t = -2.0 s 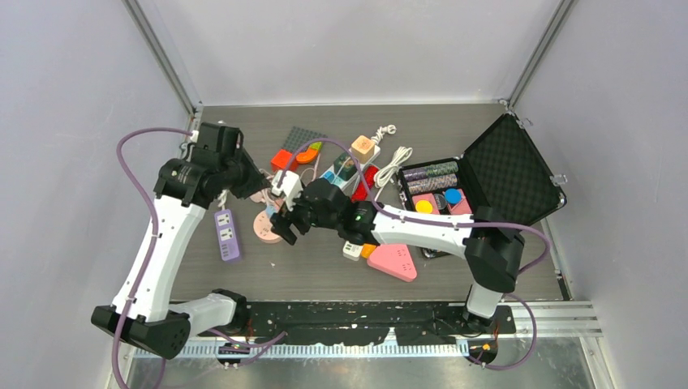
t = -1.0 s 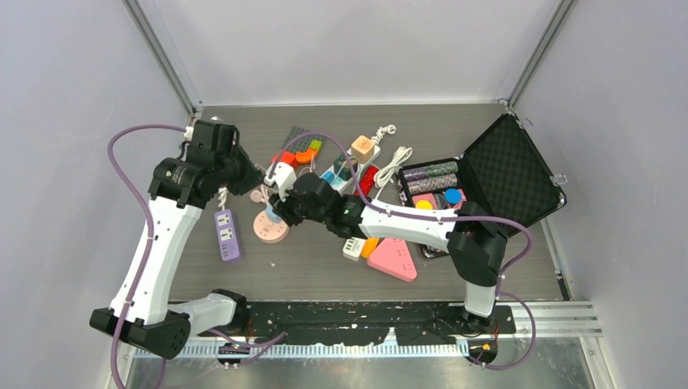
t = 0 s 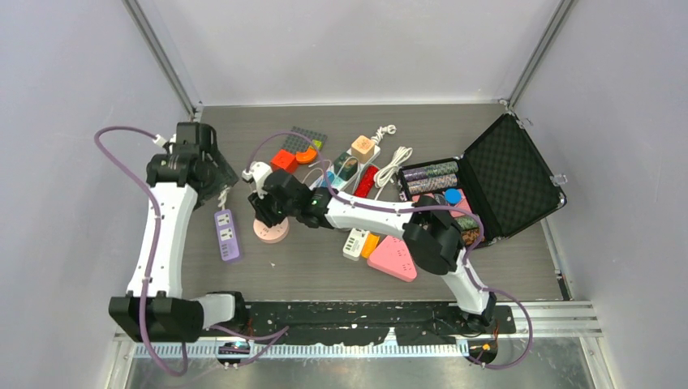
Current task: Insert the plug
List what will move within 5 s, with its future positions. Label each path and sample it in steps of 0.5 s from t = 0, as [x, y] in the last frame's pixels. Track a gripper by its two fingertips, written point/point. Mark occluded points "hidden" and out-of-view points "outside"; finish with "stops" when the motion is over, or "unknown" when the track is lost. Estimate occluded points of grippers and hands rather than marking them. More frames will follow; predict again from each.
robot's left gripper: [205, 201]/[231, 183] [183, 215]/[215, 191] [186, 214]/[219, 191] [186, 214]/[220, 192] [187, 213]/[221, 192] [190, 212]/[224, 191] [189, 209]/[223, 189] [173, 195]/[210, 176] [177, 191]/[216, 176] [255, 199]/[284, 198] [311, 222]/[338, 220]
robot's right gripper: [259, 216]/[265, 209] [258, 222]/[265, 214] [258, 228]/[264, 220] [259, 226]/[265, 219] [259, 230]/[266, 222] [261, 232]/[267, 224] [258, 231]/[264, 224] [249, 232]/[269, 211] [284, 217]/[307, 197] [375, 208]/[406, 203] [400, 228]/[431, 231]

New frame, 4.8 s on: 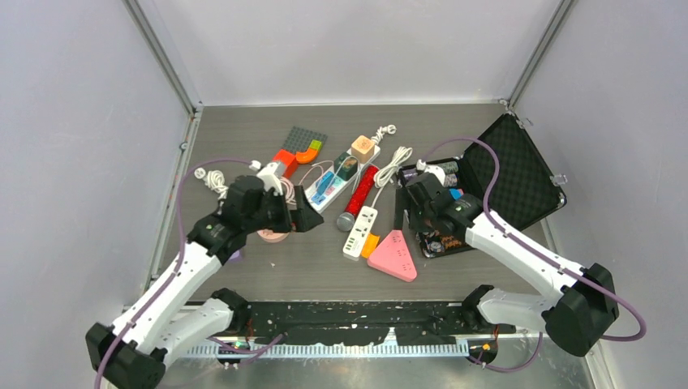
pink triangular power strip: [393, 258] [393, 258] [393, 258] [393, 258] [396, 254] [397, 250] [386, 250] [380, 257] [380, 248] [380, 235] [379, 231]
small orange block: [370, 246] [370, 246] [370, 246] [370, 246] [370, 246] [370, 246] [362, 243] [356, 241] hidden hidden hidden
robot's left gripper: [296, 218]/[322, 218] [346, 244]/[374, 241] [372, 276]/[396, 266] [388, 279]/[402, 266] [395, 268]/[404, 256] [401, 265]/[407, 254] [390, 262]/[392, 258] [373, 269]/[376, 266] [372, 261]/[376, 258] [371, 251]/[375, 249] [371, 249]/[374, 247]
robot's right gripper: [397, 223]/[428, 224] [410, 234]/[439, 241] [417, 237]/[445, 246] [421, 240]/[448, 248] [423, 245]/[449, 251] [419, 252]/[442, 258] [415, 251]/[438, 257] [397, 252]/[420, 255] [390, 253]/[409, 254] [384, 233]/[394, 232] [385, 227]/[387, 227]

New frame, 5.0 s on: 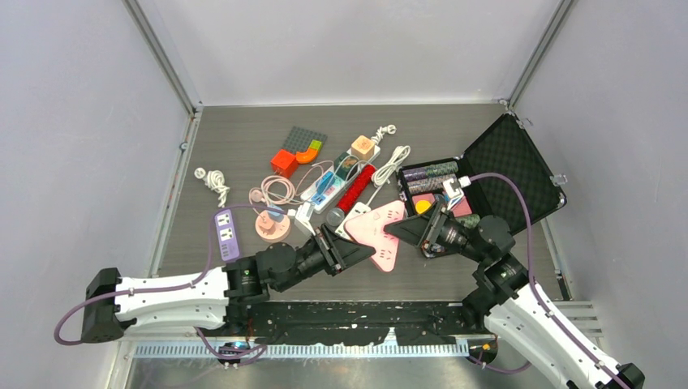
pink triangular power strip: [378, 231] [379, 231] [380, 231] [381, 231] [382, 231] [383, 231] [384, 231] [382, 230] [366, 224] stops
robot's left gripper: [370, 249]/[373, 247] [376, 248]/[378, 246] [350, 251]/[364, 245] [350, 244]/[366, 244] [361, 240]/[372, 240] [391, 237]/[400, 237] [369, 240]/[380, 240] [327, 245]/[343, 243] [314, 245]/[331, 243] stops
robot's right gripper: [384, 227]/[386, 227] [381, 230]/[381, 230] [389, 229]/[391, 230] [409, 221]/[416, 223] [421, 221]/[429, 224] [427, 222]/[436, 224] [420, 218]/[428, 221] [377, 227]/[383, 231] [364, 223]/[368, 228] stops

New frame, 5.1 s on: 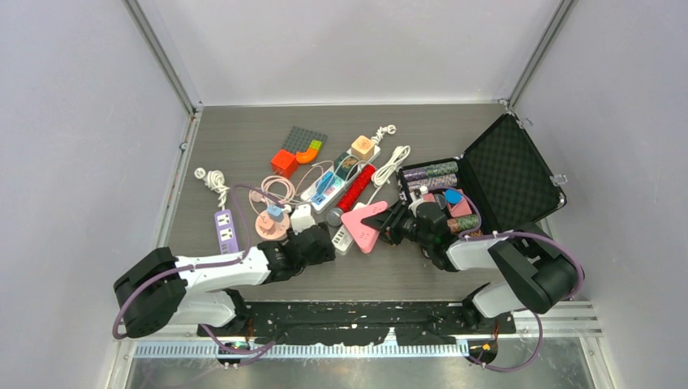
pink triangular power strip: [365, 225] [364, 224] [366, 226] [366, 226] [360, 227] [350, 234] stops
small white power strip: [348, 228] [348, 228] [348, 228] [348, 228] [344, 230] [335, 235] stops
red microphone: [351, 194] [351, 194] [351, 194] [351, 194] [348, 195] [342, 196] stops
robot's left gripper: [314, 248]/[333, 245] [316, 246]/[335, 243] [323, 243]/[346, 244] [334, 241]/[357, 246] [331, 244]/[345, 246] [313, 248]/[334, 251] [306, 241]/[328, 240] [307, 239]/[332, 236] [308, 243]/[334, 239] [317, 229]/[336, 226] [329, 227]/[338, 224]
robot's right gripper: [363, 220]/[367, 227] [361, 221]/[364, 227] [367, 225]/[371, 231] [364, 224]/[368, 230] [358, 226]/[362, 231] [351, 234]/[355, 239] stops

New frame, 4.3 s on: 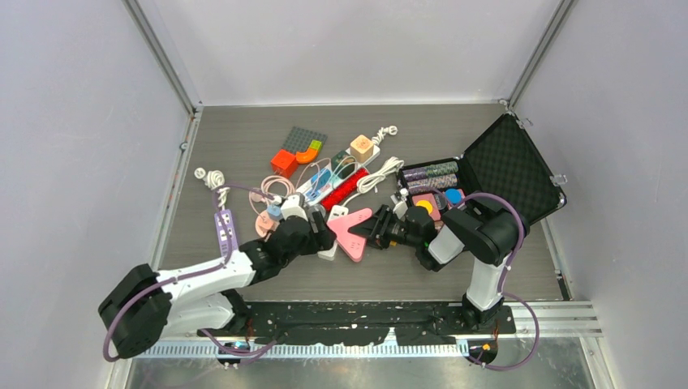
robot's left gripper: [313, 236]/[334, 233] [323, 229]/[340, 226] [330, 225]/[338, 222] [330, 225]/[336, 223] [318, 227]/[329, 225] [279, 177]/[306, 168] [273, 156]/[302, 163] [273, 150]/[299, 159] [277, 157]/[295, 164] [280, 160]/[294, 163] [283, 163]/[307, 169]
robot's right gripper: [350, 232]/[355, 237] [350, 232]/[355, 238] [351, 231]/[361, 239] [360, 229]/[378, 237] [375, 219]/[395, 224] [389, 207]/[412, 211] [388, 205]/[414, 209] [387, 220]/[412, 224] [382, 217]/[407, 222] stops

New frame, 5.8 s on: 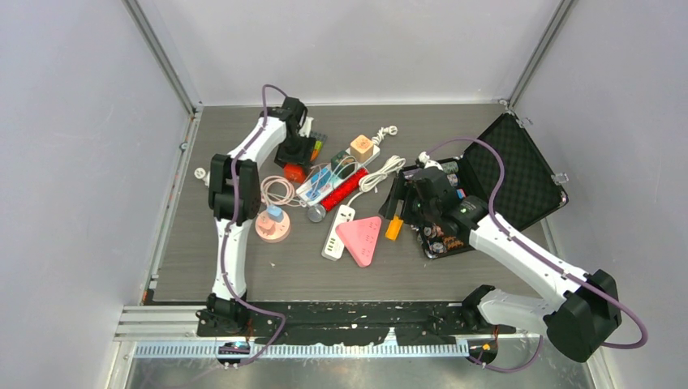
red cube socket: [295, 171] [290, 159] [302, 160] [314, 166] [322, 186] [323, 195] [322, 199] [317, 196] [321, 199] stops
robot's left gripper: [290, 170]/[306, 173] [281, 153]/[298, 156] [292, 159]/[308, 172] [311, 159]/[322, 180] [322, 181]/[324, 206] [324, 191]/[324, 214] [323, 194]/[323, 217] [318, 190]/[321, 223] [314, 188]/[319, 223] [316, 189]/[320, 224] [318, 196]/[320, 220]
robot's right gripper: [381, 211]/[406, 216] [377, 201]/[402, 204] [360, 177]/[385, 178] [341, 172]/[362, 158] [342, 204]/[342, 170] [339, 222]/[331, 184] [327, 214]/[322, 187] [325, 208]/[322, 181] [330, 210]/[327, 182] [330, 214]/[326, 186] [329, 218]/[324, 182]

